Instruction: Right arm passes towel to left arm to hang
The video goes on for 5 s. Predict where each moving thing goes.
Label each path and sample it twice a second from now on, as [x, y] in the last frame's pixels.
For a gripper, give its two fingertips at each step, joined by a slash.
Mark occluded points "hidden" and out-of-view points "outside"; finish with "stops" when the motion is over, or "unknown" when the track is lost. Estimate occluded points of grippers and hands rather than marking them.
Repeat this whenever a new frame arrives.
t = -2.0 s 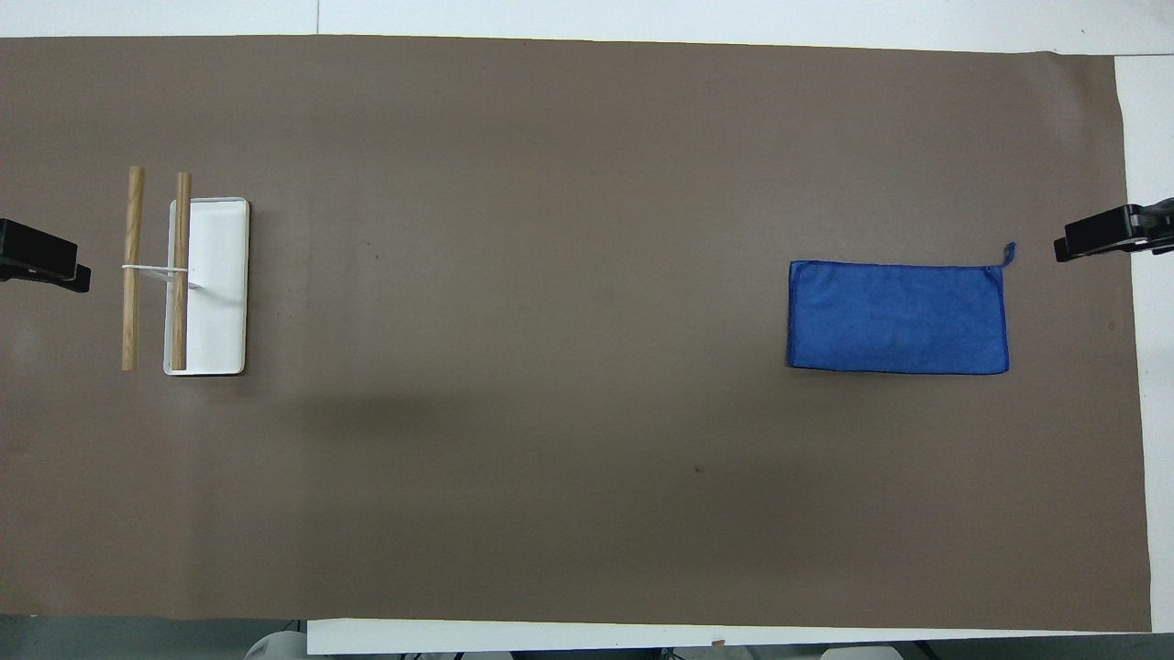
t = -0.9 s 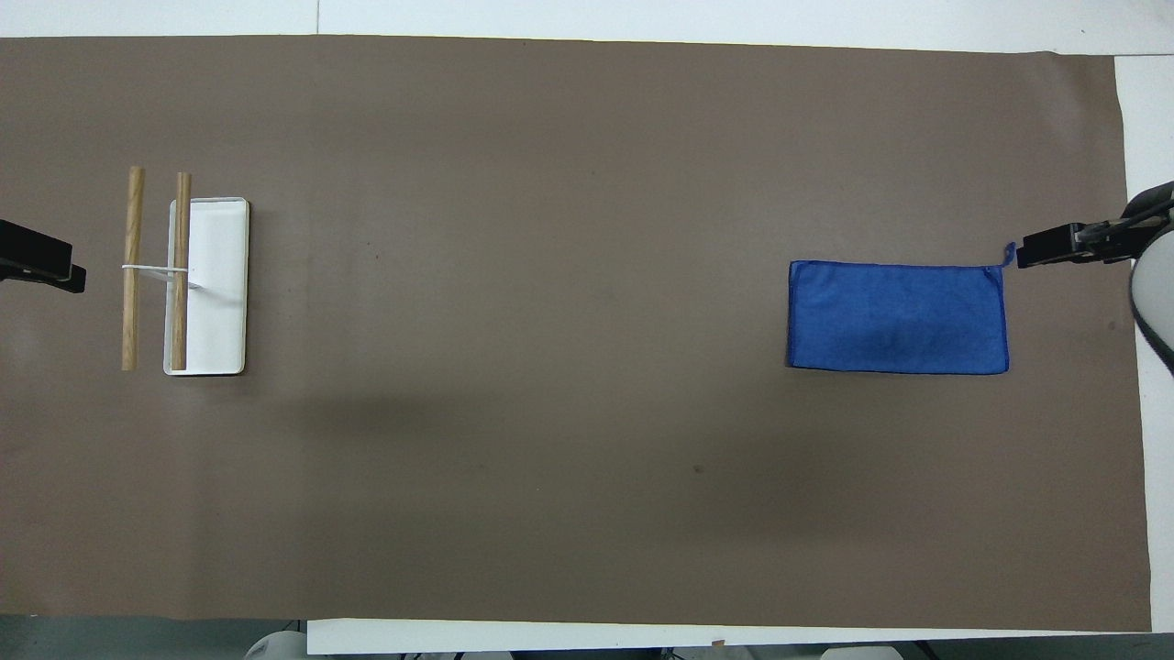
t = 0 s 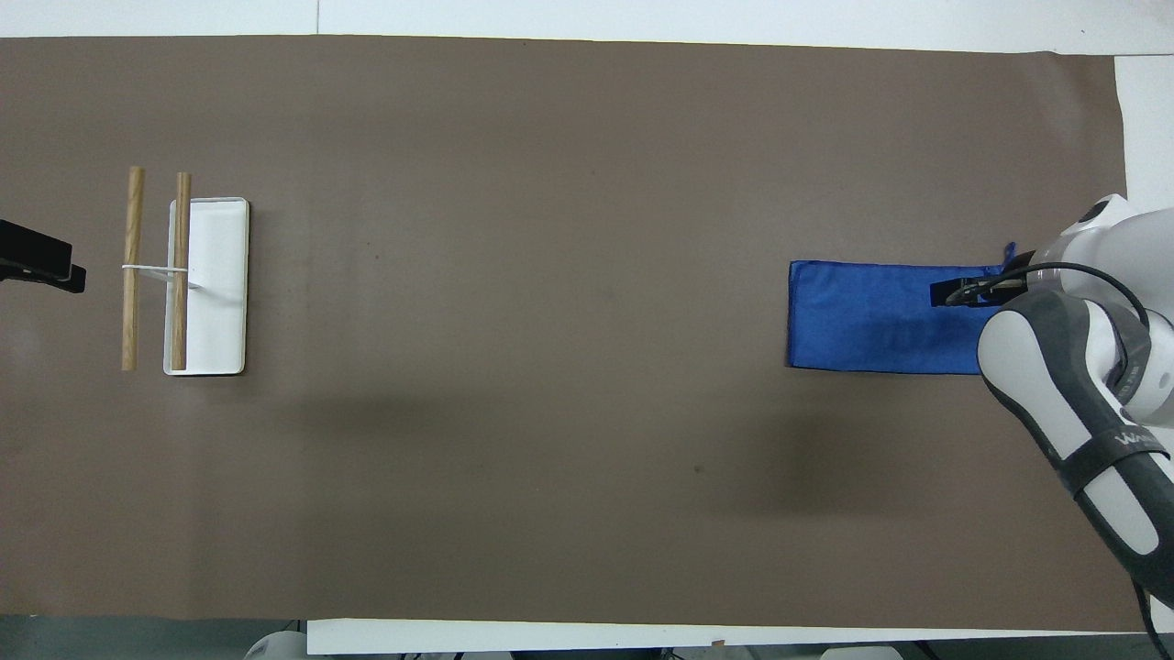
blue towel: [899, 317] [899, 317] [899, 317] [901, 317] [900, 319] [872, 323] [761, 324] [578, 316] [406, 290] [342, 284] [332, 284]
robot's left gripper: [71, 280]/outside [71, 280]/outside [71, 280]/outside [71, 280]/outside [71, 280]/outside [70, 280]/outside [45, 275]/outside [126, 218]/[82, 308] [223, 230]/[220, 326] [266, 256]/[265, 352] [287, 254]/[289, 324]
robot's right gripper: [1001, 297]/[933, 299] [972, 307]/[916, 310] [960, 310]/[908, 313] [951, 313]/[913, 316] [938, 314]/[935, 314] [921, 315]/[918, 314] [798, 299]/[795, 297] [605, 289]/[604, 285] [447, 263]/[447, 257] [376, 254]/[376, 249] [377, 252]/[377, 247]

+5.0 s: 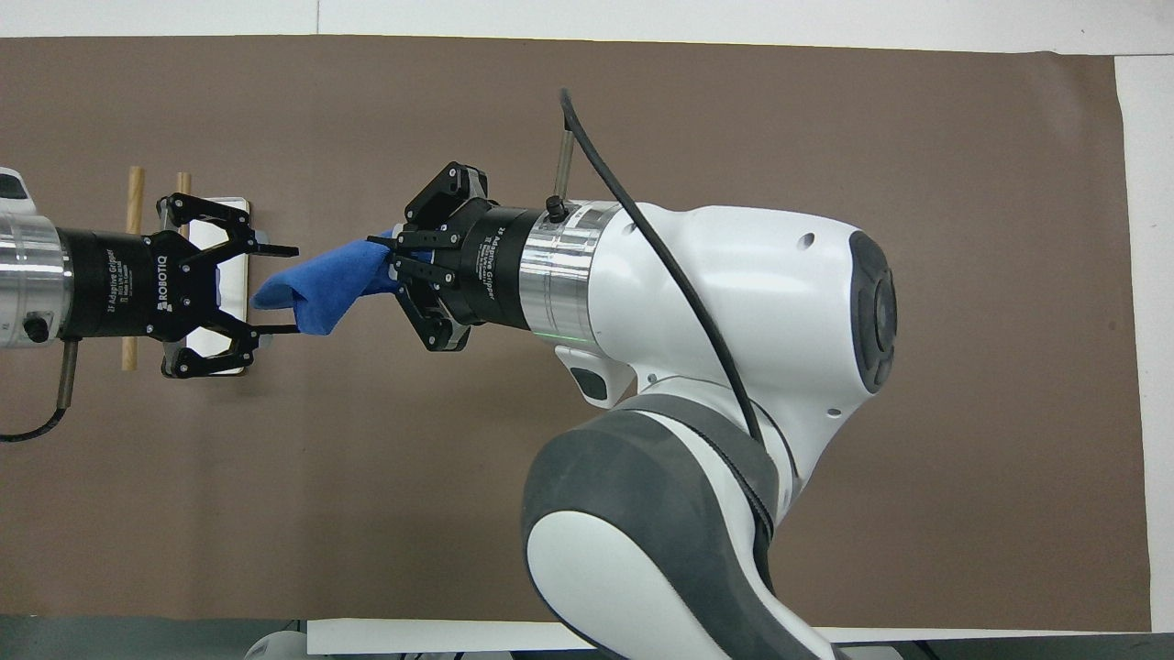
blue towel: [332, 284] [332, 284] [334, 286] [321, 272] [265, 217] [245, 250] [246, 277] [204, 248] [156, 253] [136, 254] [128, 261]
robot's left gripper: [287, 253]/[290, 324] [292, 283]/[293, 285] [289, 278]/[289, 280] [249, 219]/[250, 221] [202, 166]/[202, 168] [211, 212]/[211, 214] [209, 227]/[208, 228] [143, 194]/[143, 195] [90, 203]/[89, 204] [30, 213]/[29, 214] [19, 229]/[18, 230]
robot's right gripper: [377, 252]/[377, 247] [374, 254]/[375, 249] [374, 260]/[375, 244] [380, 305]/[390, 201] [451, 305]/[417, 210] [690, 290]/[614, 256] [924, 261]/[841, 253] [1068, 246]/[976, 249] [1093, 254]/[996, 259] [1093, 259]/[996, 264] [1090, 266]/[993, 270]

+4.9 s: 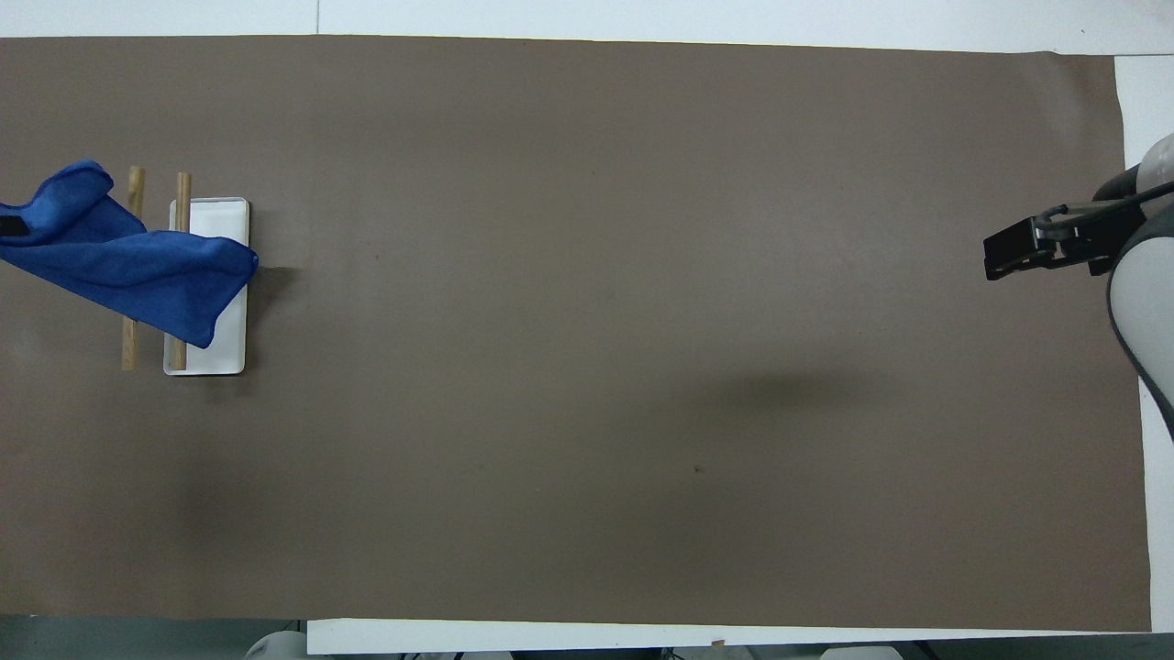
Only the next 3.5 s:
blue towel: [125, 259] [136, 270] [140, 271] [164, 277] stops
robot's left gripper: [13, 225]/[13, 226] outside [7, 224]/[5, 229] outside outside outside [27, 310]/outside [42, 322]/outside
robot's right gripper: [1091, 264]/[994, 269] [1090, 271]/[992, 276] [1089, 272]/[992, 277] [1089, 272]/[992, 277] [1089, 272]/[992, 277] [1091, 272]/[993, 276] [1111, 270]/[1014, 270] [1126, 270]/[1028, 267]

